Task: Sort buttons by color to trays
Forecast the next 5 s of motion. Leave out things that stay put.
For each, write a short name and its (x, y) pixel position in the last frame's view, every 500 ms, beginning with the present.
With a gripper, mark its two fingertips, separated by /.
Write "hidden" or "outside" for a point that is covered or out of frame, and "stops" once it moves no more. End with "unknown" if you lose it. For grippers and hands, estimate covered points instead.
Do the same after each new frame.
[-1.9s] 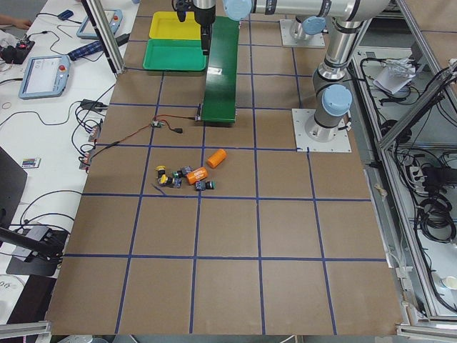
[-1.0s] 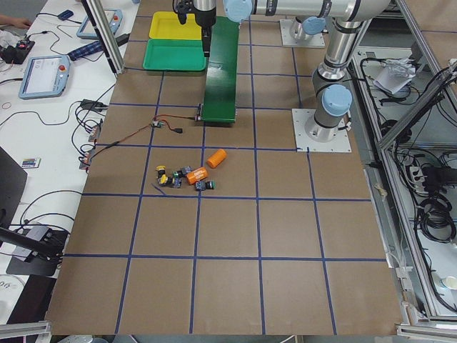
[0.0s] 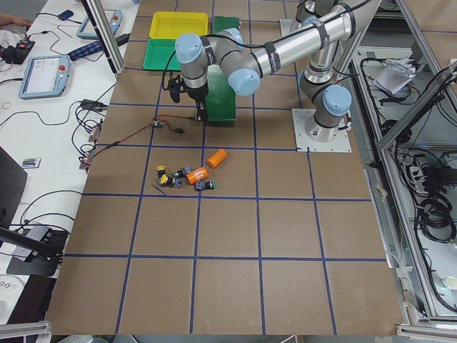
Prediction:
plain orange cylinder: (216, 158) (216, 158) (216, 157) (217, 146) (217, 134) (217, 123) (216, 112) (216, 101) (217, 97) (218, 94) (218, 91)
robot's left gripper: (205, 127)/(201, 110) (205, 159)/(200, 142) (214, 166)/(208, 150) (220, 168)/(213, 153) (219, 160)/(214, 152) (221, 125)/(214, 119) (219, 103)/(210, 99) (221, 102)/(213, 99) (223, 102)/(212, 98) (227, 108)/(212, 99) (221, 142)/(209, 128)

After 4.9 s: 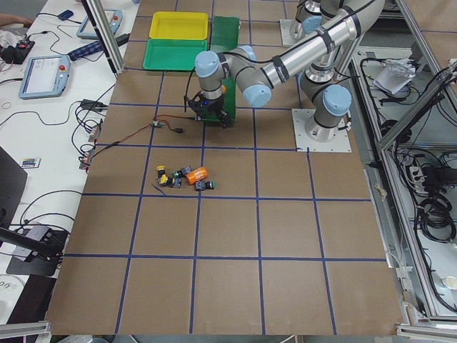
plain orange cylinder: (218, 91) (218, 89) (218, 87) (219, 84) (219, 82) (219, 80) (219, 77) (220, 75) hidden hidden hidden
orange cylinder with white print: (197, 175) (197, 175) (197, 175) (196, 174) (196, 174) (197, 173) (199, 171) (202, 164) (207, 142) (212, 118) (217, 96)
robot's left gripper: (223, 137)/(211, 124) (202, 162)/(194, 146) (197, 178)/(191, 161) (199, 180)/(193, 163) (201, 181)/(195, 166) (201, 178)/(197, 168) (204, 176)/(200, 167) (208, 165)/(203, 157) (214, 128)/(206, 122) (220, 100)/(211, 97) (224, 97)/(215, 96)

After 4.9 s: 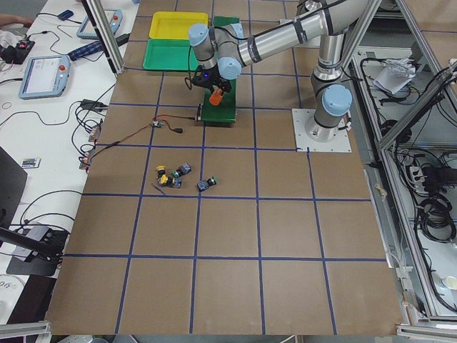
plain orange cylinder: hidden hidden hidden hidden hidden (222, 57) (223, 55) (223, 52) (223, 50) (223, 48) (223, 46)
orange cylinder with white print: (216, 96) (218, 96) (220, 95) (221, 93) (221, 90) (221, 88) (223, 86) (220, 82) (219, 79) (220, 77) (221, 75)
robot's left gripper: (224, 97)/(215, 95) (225, 97)/(212, 95) (223, 110)/(207, 104) (220, 158)/(205, 146) (220, 183)/(208, 168) (217, 193)/(208, 177) (217, 197)/(208, 181) (217, 194)/(208, 177) (217, 192)/(208, 176) (216, 191)/(206, 176) (212, 186)/(208, 179)

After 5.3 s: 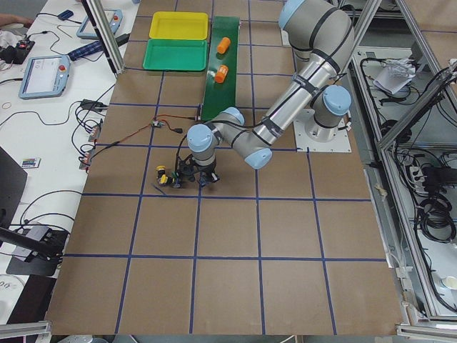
plain orange cylinder: (224, 45) (224, 43) hidden hidden hidden hidden (224, 34) (224, 32) (224, 31) stops
orange cylinder with white print: (221, 74) (221, 70) (221, 69) (221, 67) hidden hidden hidden (222, 59) (222, 57) (222, 55) (222, 53)
green push button: (206, 179) (208, 143) (211, 122) (214, 102) (216, 97) (217, 97) (218, 97) hidden hidden hidden (218, 88)
robot's left gripper: (212, 178)/(209, 173) (214, 144)/(208, 140) (217, 108)/(211, 106) (220, 97)/(214, 95) (222, 102)/(215, 100) (224, 102)/(208, 97) (218, 125)/(202, 116) (209, 157)/(198, 143) (200, 179)/(194, 162) (195, 176)/(186, 159) (194, 177)/(182, 163)
robot's right gripper: outside outside (232, 0)/(217, 1) (236, 18)/(221, 19) (237, 24)/(222, 24) stops

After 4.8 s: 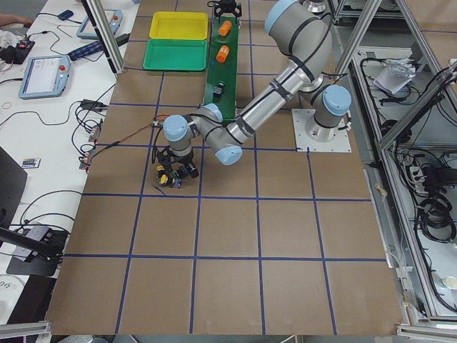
plain orange cylinder: (225, 28) (225, 26) (226, 24) (226, 23) (226, 21) (226, 19) (226, 17) (226, 16) hidden hidden hidden
orange cylinder with white print: (222, 54) (222, 51) (223, 49) hidden hidden hidden hidden hidden hidden hidden (224, 33)
green push button: (218, 89) (218, 87) (218, 84) hidden hidden hidden hidden hidden hidden hidden (220, 65)
green push button: (181, 171) (181, 171) (182, 169) (192, 143) (202, 118) (210, 99) (213, 95) (215, 94) (215, 97) stops
robot's left gripper: (194, 176)/(183, 161) (193, 177)/(181, 164) (190, 173)/(184, 167) (195, 150)/(189, 144) (212, 113)/(204, 110) (218, 97)/(210, 96) (220, 95)/(212, 94) (221, 94)/(214, 93) (225, 98)/(218, 97) (225, 96)/(211, 93) (220, 114)/(205, 105)

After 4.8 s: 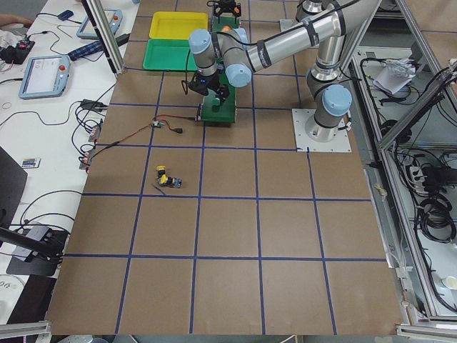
orange cylinder with white print: (224, 34) (225, 32) (225, 30) (225, 28) (225, 27) (226, 25) (226, 23) (226, 22) (226, 20) stops
green push button: (220, 66) (220, 64) (221, 61) (221, 59) (221, 57) (221, 55) (222, 53) (222, 51) hidden hidden hidden
green push button: (216, 102) (217, 97) (219, 92) (219, 90) (219, 87) (219, 85) (220, 83) (220, 80) hidden hidden hidden
yellow push button: (170, 182) (170, 182) (170, 182) (170, 182) (170, 182) (170, 181) (175, 177) (179, 173) (191, 149) (203, 123) (215, 96)
robot's left gripper: (224, 101)/(208, 94) (210, 138)/(199, 124) (185, 171)/(182, 152) (176, 189)/(180, 169) (170, 193)/(177, 175) (170, 191)/(176, 175) (174, 187)/(176, 180) (181, 179)/(182, 173) (199, 151)/(196, 146) (217, 118)/(211, 114) (222, 97)/(216, 96)

